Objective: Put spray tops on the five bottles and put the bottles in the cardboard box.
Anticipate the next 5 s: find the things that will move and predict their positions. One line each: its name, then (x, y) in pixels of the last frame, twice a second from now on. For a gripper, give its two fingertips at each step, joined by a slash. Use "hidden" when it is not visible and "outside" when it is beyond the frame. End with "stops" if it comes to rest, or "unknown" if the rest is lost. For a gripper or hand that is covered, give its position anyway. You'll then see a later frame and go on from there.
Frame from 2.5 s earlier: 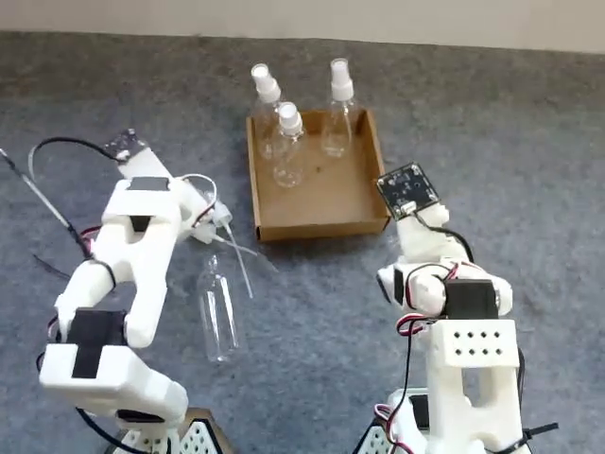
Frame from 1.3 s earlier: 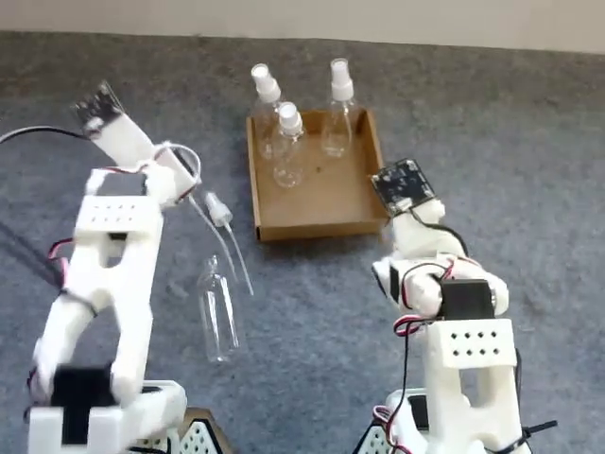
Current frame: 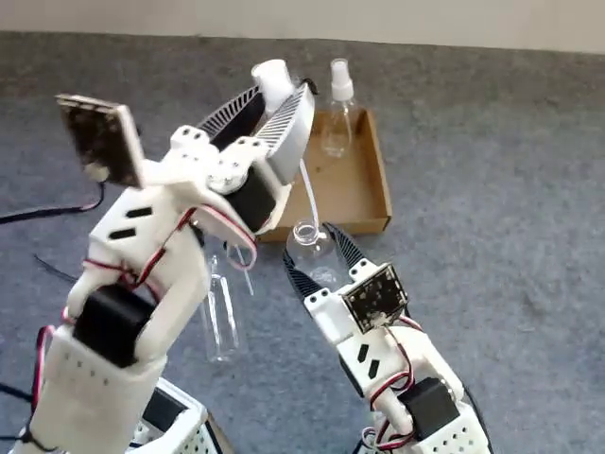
clear plastic bottle: (315, 258) (315, 258) (315, 258) (321, 256) (321, 256) (320, 257) (321, 257) (322, 257) (323, 257) (327, 255) (326, 218)
white spray top with tube: (294, 138) (302, 140) (295, 137) (292, 135) (298, 173) (316, 235) (314, 231) (315, 229) (318, 227) (321, 225) (321, 180)
left gripper: (266, 86)/(309, 80) (279, 88)/(318, 84) (268, 84)/(308, 78) (264, 80)/(305, 76) (278, 127)/(312, 124) (299, 218)/(332, 219) (290, 214)/(327, 225) (282, 208)/(321, 222) (275, 200)/(313, 215) (255, 175)/(292, 184) (197, 188)/(234, 190)
right gripper: (285, 250)/(324, 223) (285, 250)/(324, 223) (285, 250)/(324, 223) (291, 246)/(333, 220) (291, 246)/(333, 220) (290, 248)/(331, 222) (291, 246)/(332, 221) (291, 246)/(333, 220) (292, 247)/(334, 220) (296, 244)/(339, 219) (293, 199)/(344, 182)

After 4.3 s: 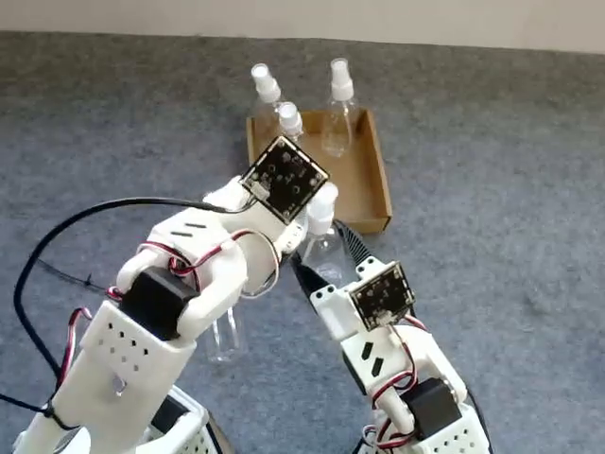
clear plastic bottle: (324, 257) (329, 242) (310, 193) (255, 186) (242, 200) (236, 209) (248, 213) (271, 208) (296, 179) (321, 151) (338, 140)
white spray top with tube: (320, 226) (321, 210) (307, 149) (249, 139) (236, 158) (229, 171) (242, 176) (267, 173) (295, 148) (323, 123) (341, 116)
left gripper: (271, 196)/(308, 210) (225, 165)/(261, 169) (176, 216)/(216, 217) (200, 238)/(259, 246) (209, 235)/(263, 255) (216, 228)/(266, 260) (217, 223)/(268, 257) (213, 227)/(264, 253) (203, 228)/(248, 244) (193, 229)/(233, 235) (187, 230)/(223, 229)
right gripper: (292, 248)/(335, 220) (298, 227)/(343, 206) (276, 170)/(329, 155) (225, 165)/(270, 141) (213, 185)/(258, 162) (208, 199)/(252, 178) (221, 203)/(263, 183) (243, 197)/(286, 180) (270, 163)/(313, 150) (297, 130)/(339, 120) (315, 118)/(357, 110)

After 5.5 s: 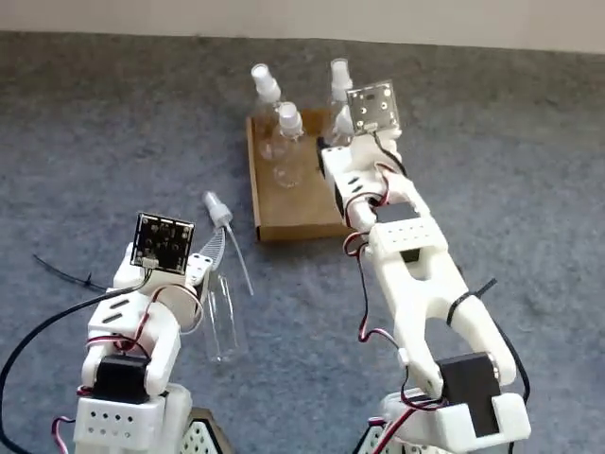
clear plastic bottle: (219, 311) (219, 311) (219, 311) (219, 311) (219, 311) (219, 311) (219, 311) (219, 311) hidden hidden (249, 300)
left gripper: (187, 230)/(224, 229) (188, 230)/(226, 229) (188, 230)/(226, 229) (188, 230)/(227, 229) (188, 230)/(227, 229) (188, 230)/(227, 229) (147, 209)/(187, 208) (106, 187)/(147, 187) outside outside outside
right gripper: (319, 138)/(359, 131) (317, 149)/(359, 140) (319, 148)/(364, 140) (321, 146)/(371, 139) (325, 141)/(381, 131) (328, 135)/(391, 124) (296, 185)/(353, 163) (246, 254)/(296, 220) (182, 327)/(233, 290) (193, 332)/(236, 300) (233, 311)/(268, 286)

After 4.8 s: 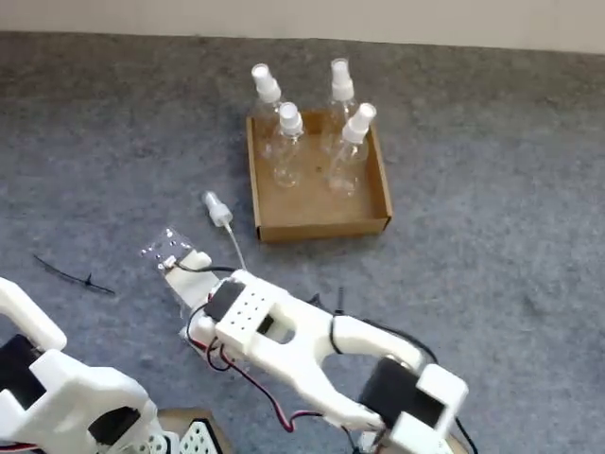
clear plastic bottle: (210, 320) (307, 271) (478, 242) hidden hidden hidden hidden hidden hidden hidden hidden
white spray top with tube: (230, 235) (230, 235) (230, 235) (230, 235) (230, 235) (228, 236) (215, 249) (198, 283) (194, 298) stops
left gripper: outside (0, 210)/(30, 195) (115, 182)/(173, 179) (175, 202)/(214, 187) (196, 216)/(230, 202) (200, 215)/(229, 205) (201, 220)/(225, 218) (190, 250)/(217, 253) (188, 265)/(222, 270) (188, 266)/(212, 270) (188, 266)/(212, 270)
right gripper: (197, 333)/(229, 306) (288, 279)/(326, 255) (453, 248)/(495, 250) (463, 265)/(505, 269) (465, 262)/(506, 267) (467, 263)/(507, 268) (476, 268)/(515, 273) (483, 274)/(522, 274) (476, 263)/(517, 255) (473, 260)/(514, 251) (473, 238)/(515, 236)

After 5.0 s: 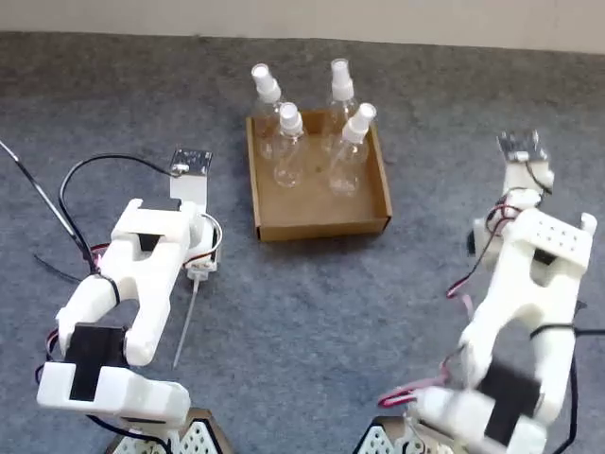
clear plastic bottle: hidden (357, 201) (283, 241) (283, 249) (294, 253) (302, 248) (303, 246) (299, 245) stops
white spray top with tube: (193, 300) (183, 260) (130, 163) (214, 142) (296, 154) (297, 170) (294, 195) (287, 191) (291, 214) stops
left gripper: (188, 266)/(212, 270) (175, 221)/(201, 223) (112, 122)/(155, 118) (191, 83)/(242, 89) (290, 102)/(333, 115) (289, 121)/(326, 135) (285, 156)/(320, 166) (267, 149)/(304, 156) (250, 151)/(304, 161) (217, 132)/(266, 141) (226, 154)/(275, 164)
right gripper: (473, 238)/(515, 236) (334, 207)/(380, 189) (260, 248)/(301, 223) (254, 251)/(297, 225) (262, 260)/(302, 233) (271, 253)/(314, 227) (273, 253)/(316, 225) (270, 246)/(313, 220) (268, 242)/(312, 219) stops

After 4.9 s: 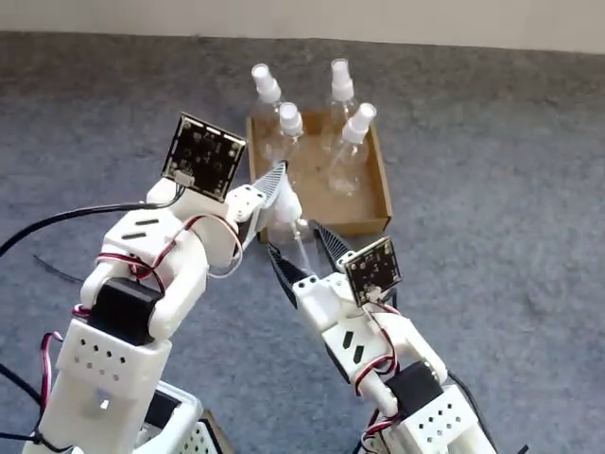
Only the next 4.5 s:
clear plastic bottle: (295, 245) (312, 239) (303, 228) (275, 213) (248, 199) (250, 205) (252, 212) (258, 224) (264, 231) (300, 199)
white spray top with tube: (292, 215) (308, 207) (297, 192) (268, 173) (240, 153) (242, 164) (243, 174) (248, 193) (264, 205) (302, 171)
left gripper: (236, 149)/(285, 161) (186, 171)/(235, 178) (177, 192)/(226, 202) (195, 213)/(245, 231) (214, 235)/(265, 260) (220, 238)/(268, 265) (226, 241)/(272, 270) (225, 231)/(267, 267) (223, 230)/(267, 261) (216, 233)/(267, 253)
right gripper: (268, 243)/(311, 220) (284, 232)/(329, 212) (273, 218)/(319, 199) (245, 202)/(291, 183) (217, 185)/(264, 167) (221, 195)/(266, 175) (225, 205)/(268, 182) (226, 220)/(272, 195) (237, 224)/(283, 198) (274, 189)/(325, 171)

